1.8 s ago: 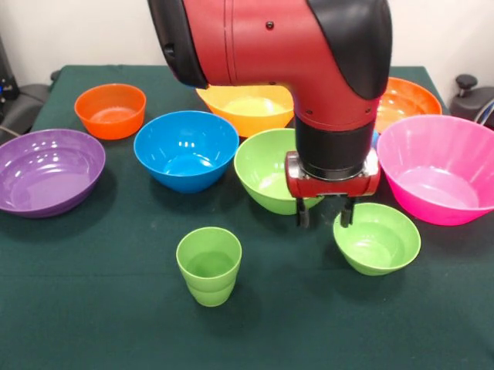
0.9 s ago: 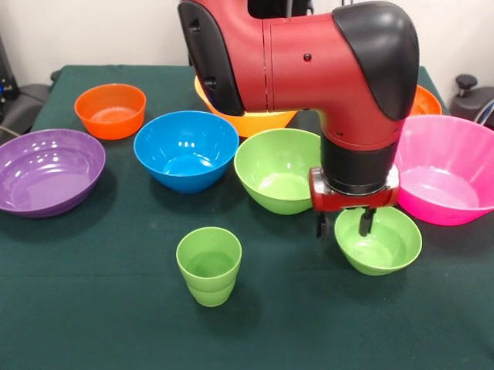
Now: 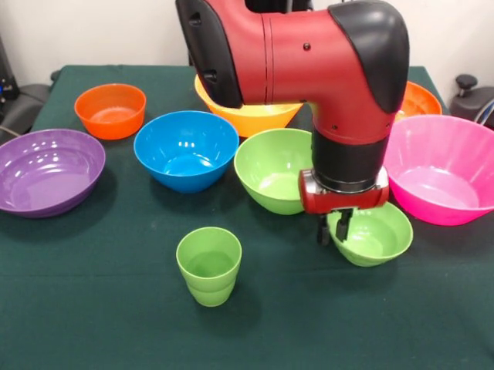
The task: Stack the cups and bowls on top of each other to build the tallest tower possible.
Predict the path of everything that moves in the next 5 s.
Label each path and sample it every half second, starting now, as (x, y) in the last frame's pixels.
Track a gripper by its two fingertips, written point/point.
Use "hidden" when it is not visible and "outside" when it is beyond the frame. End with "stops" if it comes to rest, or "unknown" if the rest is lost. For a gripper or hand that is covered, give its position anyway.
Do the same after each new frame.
small green bowl: (370, 232) (372, 233) (376, 234) (388, 220) (415, 220) (440, 219) (475, 207) (492, 210) (474, 227) (423, 218) (427, 199)
gripper: (339, 241)/(331, 242) (339, 239)/(337, 240) (342, 239)/(340, 240) (354, 222)/(354, 222) (383, 218)/(383, 218) (399, 222)/(399, 222) (435, 205)/(435, 205) (464, 206)/(464, 206) (439, 233)/(439, 233) (382, 235)/(382, 235) (378, 223)/(378, 223)

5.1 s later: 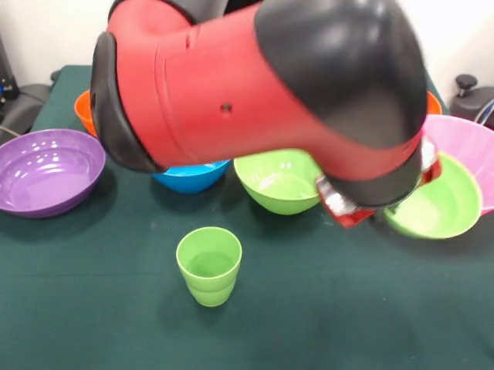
small green bowl: (431, 195) (475, 154) (464, 152) (438, 166) (398, 183) (360, 227) (357, 255) (358, 248) (362, 230) (363, 225) (333, 226)
gripper: (389, 214)/(389, 214) (436, 170)/(436, 170) (430, 160)/(430, 160) (396, 183)/(396, 183) (357, 202)/(357, 202) (320, 247)/(320, 247) (316, 277)/(316, 277) (317, 274)/(317, 274) (324, 256)/(324, 256) (325, 251)/(325, 251) (297, 253)/(297, 253)

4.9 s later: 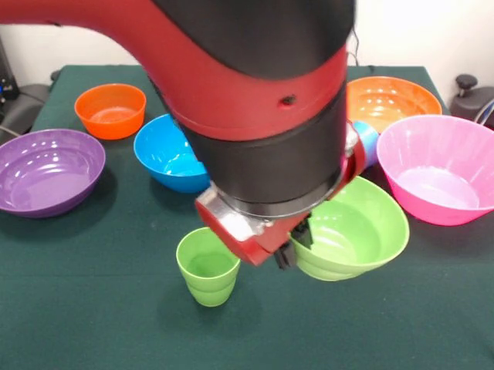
small green bowl: (347, 227) (277, 224) (197, 216) (130, 209) (118, 217) (133, 228) (151, 231) (160, 229) (165, 227) (174, 227) (198, 220)
gripper: (303, 253)/(303, 253) (241, 251)/(241, 251) (156, 244)/(156, 244) (80, 234)/(80, 234) (62, 241)/(62, 241) (91, 256)/(91, 256) (114, 261)/(114, 261) (121, 259)/(121, 259) (126, 256)/(126, 256) (140, 256)/(140, 256) (168, 249)/(168, 249)

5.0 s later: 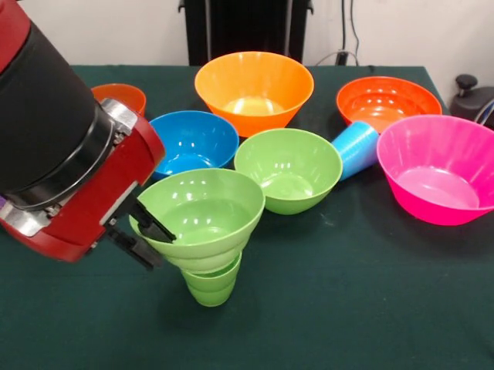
small green bowl: (198, 220) (220, 214) (237, 195) (239, 187) (270, 191) (274, 200) (249, 214) (242, 220) (252, 219) (235, 222) (227, 223)
gripper: (167, 249)/(167, 249) (195, 244)/(195, 244) (219, 223)/(219, 223) (216, 214)/(216, 214) (251, 218)/(251, 218) (253, 228)/(253, 228) (217, 243)/(217, 243) (211, 248)/(211, 248) (221, 247)/(221, 247) (198, 251)/(198, 251) (192, 250)/(192, 250)

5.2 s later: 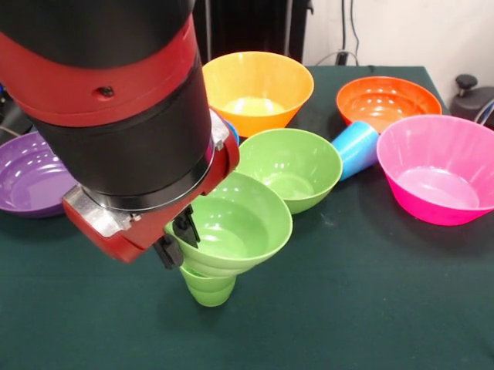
small green bowl: (226, 223) (203, 222) (174, 222) (187, 222) (199, 214) (207, 207) (216, 205) (223, 204) (228, 203) (231, 204) (233, 208)
gripper: (191, 250)/(191, 250) (166, 249)/(166, 249) (136, 250)/(136, 250) (151, 254)/(151, 254) (166, 243)/(166, 243) (174, 238)/(174, 238) (184, 236)/(184, 236) (192, 235)/(192, 235) (197, 234)/(197, 234) (198, 235)/(198, 235) (203, 240)/(203, 240)

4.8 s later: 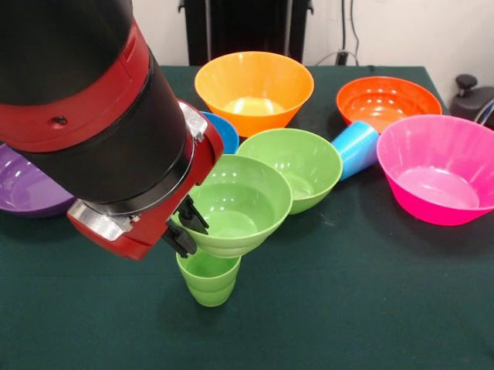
small green bowl: (232, 206) (235, 211) (230, 224) (230, 225) (227, 228) (218, 240) (210, 246) (206, 246) (199, 246) (191, 244) (190, 236)
gripper: (200, 237)/(200, 237) (206, 244)/(206, 244) (200, 256)/(200, 256) (201, 257)/(201, 257) (199, 258)/(199, 258) (188, 273)/(188, 273) (179, 278)/(179, 278) (175, 277)/(175, 277) (169, 277)/(169, 277) (160, 274)/(160, 274) (158, 267)/(158, 267)

